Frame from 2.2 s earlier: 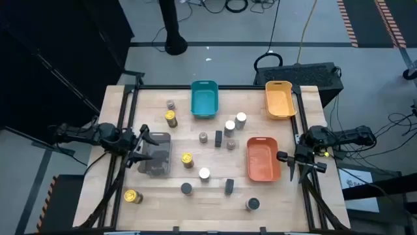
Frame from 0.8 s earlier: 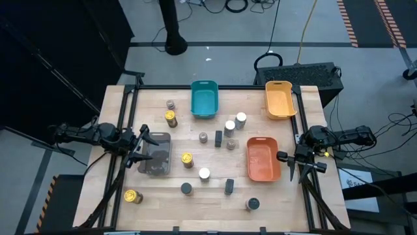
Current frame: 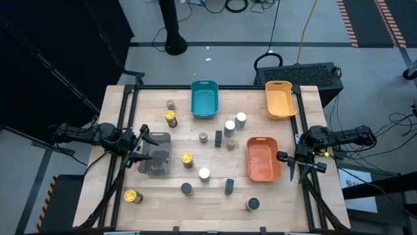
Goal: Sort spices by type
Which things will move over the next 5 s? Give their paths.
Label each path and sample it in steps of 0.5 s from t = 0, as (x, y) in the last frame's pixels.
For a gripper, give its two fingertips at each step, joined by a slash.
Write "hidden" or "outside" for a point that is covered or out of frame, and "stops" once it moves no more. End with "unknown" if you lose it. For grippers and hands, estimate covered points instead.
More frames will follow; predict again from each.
robot's left gripper: (159, 146)/(153, 158) (159, 146)/(153, 158) (159, 146)/(153, 158) (159, 146)/(153, 158) (159, 146)/(153, 158) (159, 146)/(153, 158) (159, 146)/(153, 158) (159, 146)/(153, 158) (152, 137)/(146, 150) (147, 128)/(143, 143) (171, 130)/(168, 144)
robot's right gripper: (299, 183)/(292, 181) (299, 183)/(292, 181) (299, 183)/(292, 181) (299, 183)/(292, 181) (299, 183)/(292, 181) (298, 183)/(292, 181) (297, 184)/(291, 182) (287, 178)/(282, 175) (273, 144)/(270, 140) (268, 132)/(266, 127) (266, 125)/(266, 120)

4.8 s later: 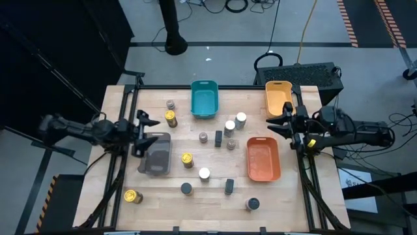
robot's left gripper: (162, 123)/(161, 138) (172, 139)/(167, 152) (175, 129)/(173, 139) (183, 131)/(183, 142) (181, 129)/(184, 141) (180, 125)/(184, 137) stops
robot's right gripper: (266, 126)/(266, 121) (265, 127)/(265, 123) (265, 128)/(265, 123) (261, 129)/(261, 124) (250, 127)/(250, 122) (244, 132)/(243, 127) (234, 133)/(234, 127) (231, 126)/(231, 119) (228, 128)/(230, 117) (229, 127)/(231, 116) (228, 131)/(229, 120)

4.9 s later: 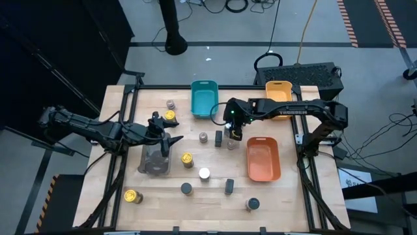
white-lidded spice jar: (229, 129) (229, 129) (229, 125) (234, 120) (256, 143) (260, 151) (258, 151) (252, 150) stops
robot's right gripper: (228, 130)/(229, 119) (227, 129)/(229, 122) (228, 125)/(229, 118) (233, 117)/(235, 110) (256, 151)/(254, 142) (260, 159)/(257, 151) (255, 154)/(252, 146) (253, 154)/(250, 146) (251, 151)/(248, 142) (249, 150)/(247, 140) (239, 141)/(240, 135)

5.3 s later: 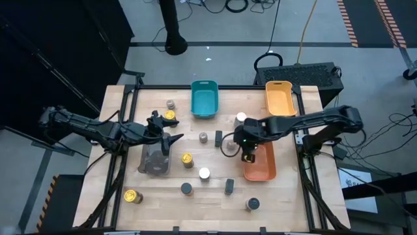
white-lidded spice jar: (253, 147) (256, 146) (261, 147) stops
robot's left gripper: (180, 122)/(184, 134) (180, 122)/(184, 134) (180, 122)/(184, 134) (180, 122)/(184, 134) (182, 124)/(185, 136) (190, 129)/(192, 141) (199, 136)/(202, 148) (171, 117)/(180, 125) (165, 112)/(174, 119) stops
robot's right gripper: (241, 144)/(241, 144) (249, 143)/(249, 143) (254, 142)/(254, 142) (256, 142)/(256, 142) (255, 138)/(255, 138) (241, 132)/(241, 132) (247, 125)/(247, 125) stops

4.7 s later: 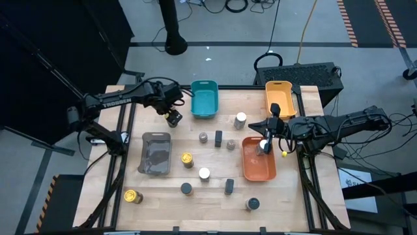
yellow-lidded spice jar: (171, 119) (171, 119) (171, 119) (171, 119) (171, 119) (172, 119) (173, 119) (180, 110) (194, 95) (202, 94) (205, 91)
robot's left gripper: (165, 110)/(174, 117) (166, 109)/(174, 116) (167, 110)/(176, 118) (167, 111)/(175, 119) (166, 112)/(174, 119) (167, 115)/(175, 122) (168, 117)/(174, 123) (180, 107)/(186, 114) (191, 88)/(197, 95) (198, 92)/(201, 101) (203, 87)/(205, 96)
robot's right gripper: (249, 126)/(249, 126) (249, 126)/(249, 126) (249, 126)/(249, 126) (249, 126)/(249, 126) (249, 126)/(249, 126) (249, 126)/(249, 126) (249, 126)/(249, 126) (249, 126)/(249, 126) (256, 119)/(256, 119) (260, 115)/(260, 115) (260, 115)/(260, 115)

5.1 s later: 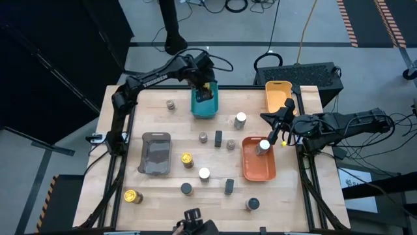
yellow-lidded spice jar: (205, 90) (203, 99) (199, 101) stops
robot's left gripper: (203, 85)/(205, 93) (200, 95)/(203, 103) (195, 95)/(198, 102) (196, 97)/(199, 105) (196, 95)/(199, 103) (196, 95)/(200, 104) (194, 90)/(198, 100) (179, 86)/(186, 97) (176, 119)/(179, 131) (192, 130)/(192, 143) (202, 123)/(203, 135)

